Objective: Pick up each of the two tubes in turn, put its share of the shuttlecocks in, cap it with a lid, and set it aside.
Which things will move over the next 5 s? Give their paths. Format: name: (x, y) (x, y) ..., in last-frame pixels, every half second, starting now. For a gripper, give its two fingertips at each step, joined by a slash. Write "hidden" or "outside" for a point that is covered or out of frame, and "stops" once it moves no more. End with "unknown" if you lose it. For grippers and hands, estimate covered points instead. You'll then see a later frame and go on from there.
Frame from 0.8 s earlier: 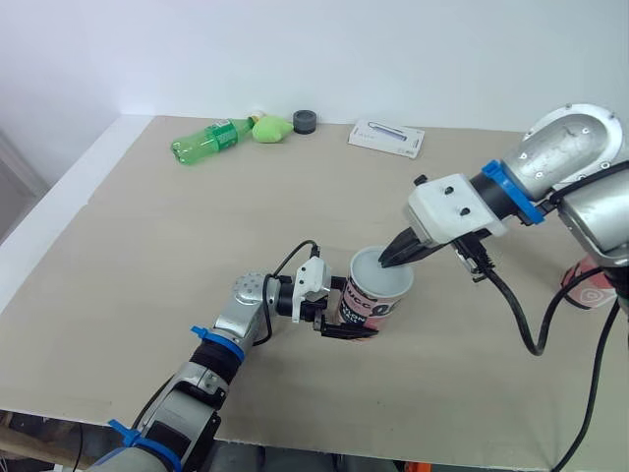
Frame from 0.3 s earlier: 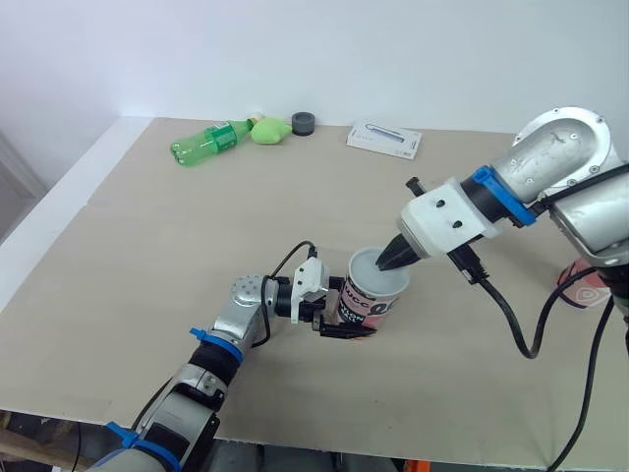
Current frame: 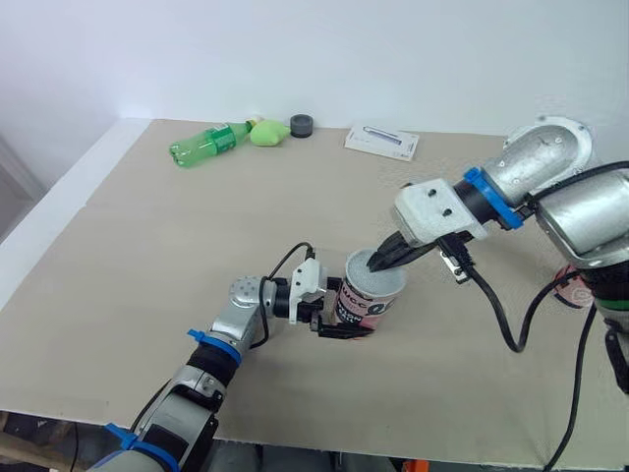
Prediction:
pink shuttlecock tube with white lid: (371, 296) (371, 296) (366, 292) (363, 292) (363, 293) (359, 288) (368, 277) (461, 255) (496, 248) (512, 246) (524, 244)
left gripper: (371, 288)/(374, 331) (374, 288)/(379, 332) (362, 286)/(363, 332) (325, 281)/(326, 330) (270, 274)/(274, 326) (257, 268)/(263, 321) (271, 261)/(280, 314) (306, 244)/(314, 293) (316, 237)/(326, 283) (320, 232)/(331, 277) (322, 230)/(335, 272)
right gripper: (367, 265)/(371, 271) (423, 239)/(425, 247) (439, 276)/(435, 306) (428, 304)/(419, 346) (385, 302)/(372, 343) (364, 287)/(347, 326) (372, 280)/(357, 310) (458, 263)/(433, 277) (490, 257)/(464, 266) (505, 253)/(479, 262) (516, 250)/(490, 258)

